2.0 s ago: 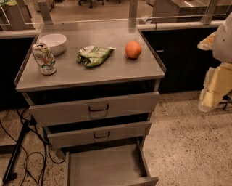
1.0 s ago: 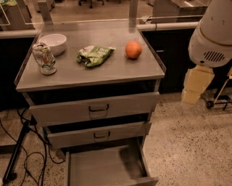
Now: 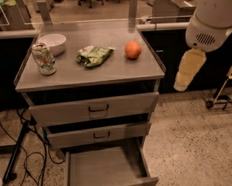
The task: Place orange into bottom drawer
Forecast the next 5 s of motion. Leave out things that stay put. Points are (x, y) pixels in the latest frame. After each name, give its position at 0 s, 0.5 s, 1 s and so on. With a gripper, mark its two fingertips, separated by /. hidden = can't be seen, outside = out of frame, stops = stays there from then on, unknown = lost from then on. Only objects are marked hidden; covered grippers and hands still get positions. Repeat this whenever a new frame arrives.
robot gripper: (179, 89)/(194, 36) (174, 70)/(193, 25) (167, 64)/(189, 23) (157, 60)/(184, 23) (147, 55)/(178, 24) (137, 49)/(171, 25) (131, 46)/(169, 27) (130, 47)/(166, 28) (125, 50)/(159, 34) (123, 50)/(155, 36) (120, 50)/(152, 37)

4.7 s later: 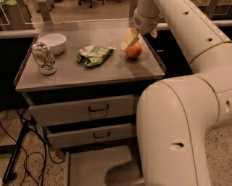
orange: (133, 50) (133, 50) (133, 50) (133, 50) (133, 50) (133, 50) (134, 50) (133, 49) (136, 46) (139, 42) (144, 43)
robot gripper: (122, 50)/(154, 36) (119, 50)/(151, 37) (115, 51)/(146, 38) (117, 53)/(148, 42) (119, 54)/(147, 44) (120, 55)/(145, 45) (123, 56)/(142, 47) (124, 56)/(140, 48) (127, 51)/(143, 44) (129, 45)/(145, 40) (134, 46)/(150, 41)

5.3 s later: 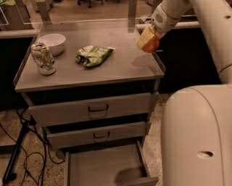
orange: (150, 44) (158, 46) (159, 50) (160, 61) (157, 73) (154, 81) (147, 93) (140, 105) (136, 114) (134, 119) (133, 128)
robot gripper: (140, 47)/(156, 41) (146, 50)/(163, 43) (148, 54)/(164, 47) (147, 64)/(165, 58) (144, 76)/(162, 69) (141, 84)/(158, 76) (134, 97)/(152, 89) (128, 109)/(145, 101) (125, 117)/(141, 110) (123, 123)/(139, 116) (123, 131)/(139, 125)

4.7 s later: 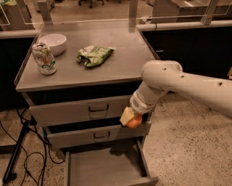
orange: (133, 120) (133, 132) (131, 139) (127, 144) (119, 151) (112, 158) (110, 161) (109, 162) (110, 166) (111, 168) (112, 170)
robot gripper: (123, 124)/(138, 116) (123, 135)/(139, 129) (121, 142)/(137, 136) (117, 147)/(133, 142) (110, 154)/(126, 149) (103, 160)/(119, 156) (101, 163)/(117, 159) (100, 164)/(116, 161) (102, 168)/(117, 165) (103, 169)/(118, 167) (104, 171)/(119, 169)

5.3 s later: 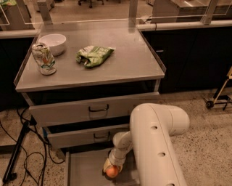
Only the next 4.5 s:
orange: (112, 171) (112, 173) (112, 173) (111, 172) (111, 171) (111, 174) (112, 175) (112, 176) stops
robot gripper: (104, 172)/(120, 171) (105, 173)/(120, 173) (105, 172)/(119, 173) (104, 172)/(119, 173) (104, 171)/(118, 173) (104, 172)/(118, 176) (104, 174)/(119, 177) (104, 173)/(119, 177) (101, 171)/(122, 178) (99, 170)/(125, 179)

